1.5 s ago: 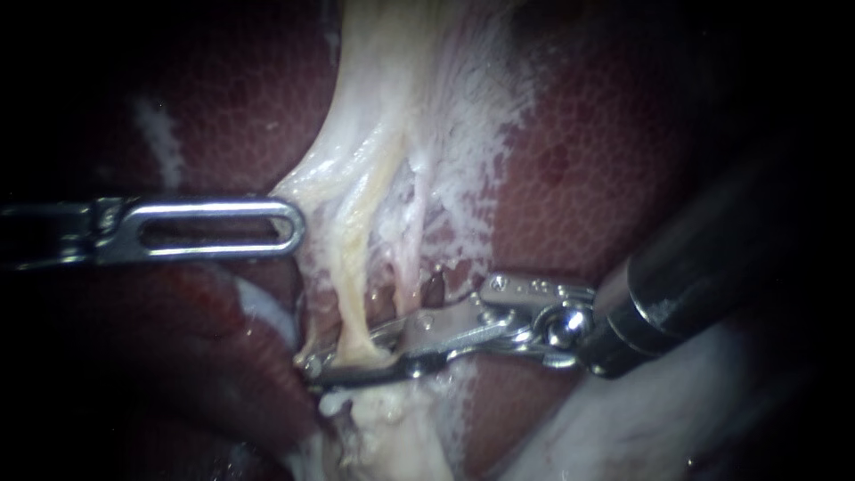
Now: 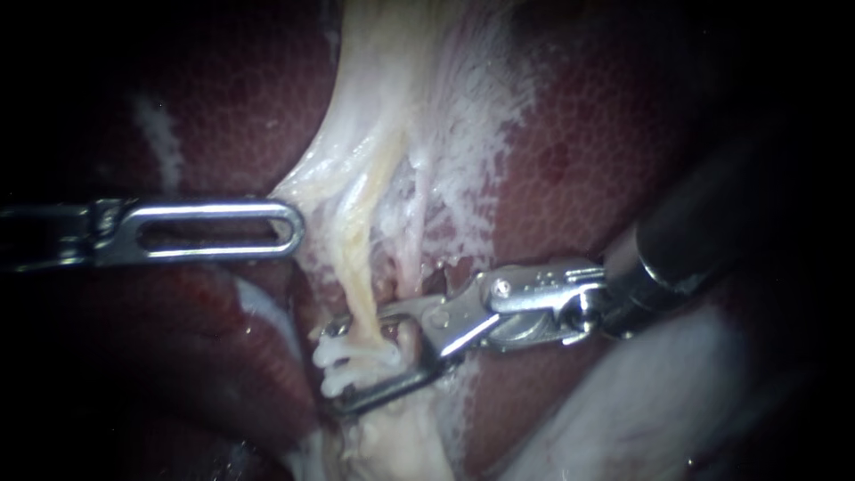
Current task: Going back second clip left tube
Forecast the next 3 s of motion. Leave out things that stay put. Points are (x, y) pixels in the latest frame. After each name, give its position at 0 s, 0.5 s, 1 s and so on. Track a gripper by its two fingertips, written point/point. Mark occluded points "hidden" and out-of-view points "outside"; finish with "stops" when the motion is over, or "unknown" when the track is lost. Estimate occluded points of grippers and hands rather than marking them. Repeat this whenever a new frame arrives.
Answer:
white surgical clip: (355, 351) (357, 354) (359, 356) (363, 358) (375, 357) (384, 355) (393, 354)
white surgical clip: (358, 377) (360, 379) (363, 381) (367, 382) (378, 379) (385, 378) (391, 377)
yellowish duct with attached tissue: (354, 231) (355, 232) (355, 232) (359, 233) (378, 234) (392, 235) (406, 237)
left gripper: (303, 224)/(301, 232) (304, 224)/(301, 232) (304, 224)/(302, 232) (309, 225)/(306, 233) (330, 227)/(327, 235) (361, 230)/(358, 239) (391, 234)/(389, 242)
right gripper: (322, 331)/(333, 409) (390, 293)/(402, 376) (457, 254)/(471, 343) (513, 223)/(528, 316) (522, 222)/(534, 314) stops

